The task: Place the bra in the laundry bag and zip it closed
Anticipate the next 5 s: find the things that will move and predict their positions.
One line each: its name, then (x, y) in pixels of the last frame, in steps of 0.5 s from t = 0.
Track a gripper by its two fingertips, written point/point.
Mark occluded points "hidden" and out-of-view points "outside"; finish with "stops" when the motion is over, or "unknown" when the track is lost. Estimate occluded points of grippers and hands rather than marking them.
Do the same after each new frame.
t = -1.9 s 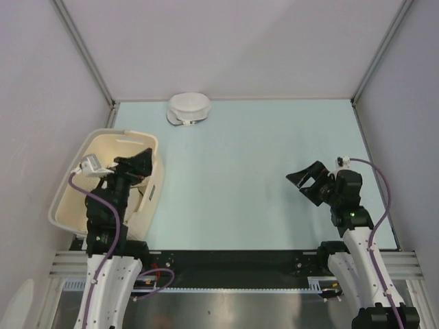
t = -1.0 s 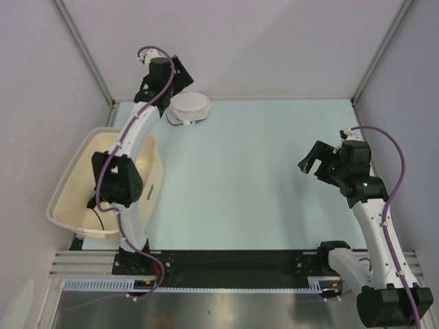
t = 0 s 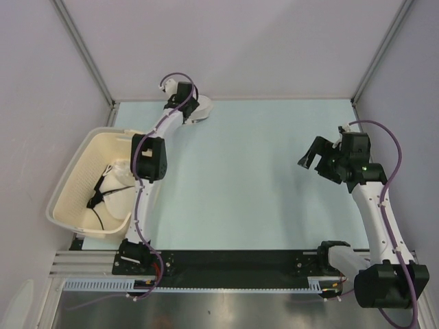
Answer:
white mesh laundry bag: (191, 110) (206, 103) (221, 127) (224, 154) (230, 161) (241, 166) (266, 156) (273, 170) (266, 171) stops
robot's left gripper: (187, 110)/(192, 104) (194, 99)/(194, 99) (213, 116)/(213, 116) (219, 152)/(219, 152) (221, 161)/(221, 161) (226, 164)/(226, 164) (215, 157)/(225, 159) (190, 164)/(204, 163) (189, 169)/(206, 167) (245, 159)/(263, 161) (256, 164)/(261, 165)
robot's right gripper: (300, 162)/(321, 173) (293, 162)/(315, 170) (270, 155)/(286, 161) (246, 149)/(255, 151) (250, 157)/(250, 157) (256, 167)/(259, 169) (262, 157)/(262, 157) (258, 169)/(263, 169) (231, 174)/(254, 171) (286, 177)/(303, 191) (283, 175)/(294, 184)

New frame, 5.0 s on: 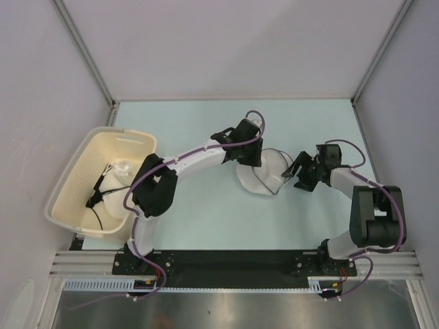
white mesh laundry bag: (264, 171) (261, 167) (257, 179) (257, 181) stops
white satin bra: (128, 173) (128, 173) (128, 173) (128, 173) (128, 173) (128, 173) (128, 174) (138, 125) (191, 159) (203, 183) (209, 194)
robot's left gripper: (256, 164)/(261, 165) (251, 166)/(251, 166) (234, 175)/(234, 175) (220, 169)/(238, 170) (126, 145)/(144, 132) (110, 186)/(126, 172) (124, 181)/(125, 181) (125, 138)/(125, 138) (186, 161)/(186, 161) (194, 192)/(194, 192) (194, 192)/(194, 192)
robot's right gripper: (283, 175)/(294, 184) (280, 163)/(280, 163) (280, 181)/(298, 182) (282, 170)/(307, 174) (276, 163)/(301, 168) (271, 159)/(295, 163) (267, 161)/(291, 165) (261, 166)/(284, 169) (259, 165)/(282, 166) (253, 170)/(273, 169) (251, 168)/(270, 167)

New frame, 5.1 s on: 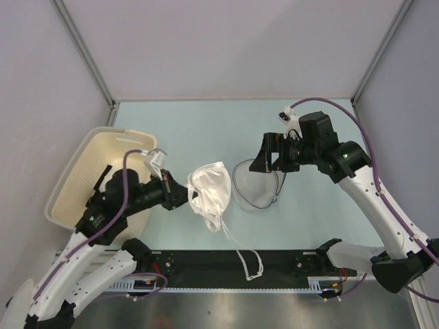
white satin bra: (211, 195) (202, 204) (197, 208) (197, 209) (200, 209) (208, 210) (213, 211) stops
robot's left gripper: (197, 193)/(197, 193) (191, 204)/(191, 204) (184, 216)/(184, 216) (185, 215)/(185, 215) (189, 215)/(189, 215) (196, 214)/(196, 214) (204, 215)/(204, 215) (205, 215)/(205, 215) (206, 216)/(206, 216) stops
robot's right gripper: (250, 168)/(270, 167) (232, 197)/(249, 189) (241, 255)/(253, 244) (243, 256)/(248, 251) (245, 238)/(245, 238) (220, 201)/(220, 201) (213, 177)/(213, 177) (215, 176)/(215, 176) (212, 171)/(216, 169) (206, 191)/(216, 186) (200, 201)/(209, 196)

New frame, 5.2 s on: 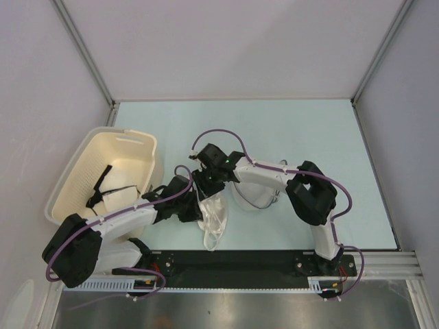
robot's left gripper: (204, 219)/(204, 219) (203, 219)/(203, 219) (205, 218)/(205, 218) (204, 219)/(204, 219) (204, 219)/(204, 219) (205, 218)/(205, 218) (205, 218)/(205, 218) (204, 219)/(204, 219) (204, 219)/(205, 218) (195, 216)/(209, 210) (193, 212)/(209, 204)
robot's right gripper: (201, 200)/(208, 196) (199, 198)/(205, 195) (201, 195)/(201, 195) (206, 173)/(206, 173) (208, 179)/(208, 179) (200, 165)/(200, 165) (205, 187)/(205, 187) (212, 200)/(212, 200) (211, 210)/(212, 210) (212, 210)/(220, 206) (217, 199)/(227, 193)

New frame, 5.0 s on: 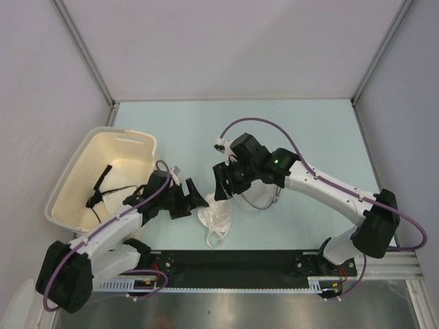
white satin bra: (215, 215) (215, 215) (212, 208) (211, 207) (209, 206) (209, 205) (211, 208) (212, 210) (209, 210) (212, 201) (215, 196)
robot's left gripper: (191, 213)/(207, 205) (206, 208)/(209, 206) (202, 204)/(202, 204) (201, 203)/(201, 203) (198, 206)/(198, 206) (198, 205)/(198, 205) (201, 204)/(201, 204) (202, 207)/(202, 207) (199, 206)/(199, 206) (201, 196)/(201, 196) (206, 188)/(206, 188)
robot's right gripper: (216, 199)/(226, 193) (220, 212)/(231, 205) (219, 238)/(229, 228) (217, 237)/(223, 232) (217, 228)/(217, 228) (215, 203)/(215, 203) (208, 208)/(212, 206) (207, 207)/(222, 199) (213, 191)/(232, 183) (224, 195)/(237, 193) (218, 195)/(230, 194)

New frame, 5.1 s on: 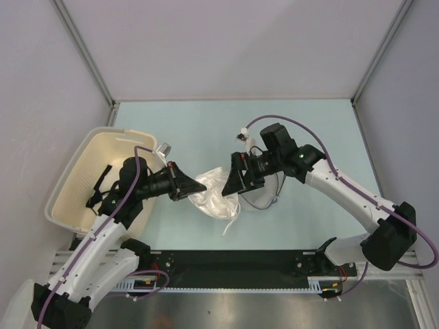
white satin bra: (215, 195) (216, 196) (217, 196) (229, 189) (256, 183) (267, 184) (260, 179) (254, 178) (253, 176) (248, 176) (244, 177)
robot's left gripper: (206, 188)/(206, 188) (207, 188)/(207, 188) (208, 187)/(208, 187) (207, 182)/(213, 175) (224, 179)/(233, 178) (232, 181)/(244, 181) (239, 180)/(239, 180) (244, 183)/(244, 183) (232, 181)/(239, 179) (220, 189)/(224, 188) (229, 188)/(232, 187)
robot's right gripper: (223, 193)/(236, 192) (221, 205)/(231, 202) (214, 204)/(223, 203) (225, 194)/(225, 194) (266, 186)/(266, 186) (274, 191)/(274, 191) (263, 183)/(264, 183) (256, 177)/(256, 177) (254, 174)/(255, 174) (250, 176)/(250, 176) (242, 183)/(244, 184)

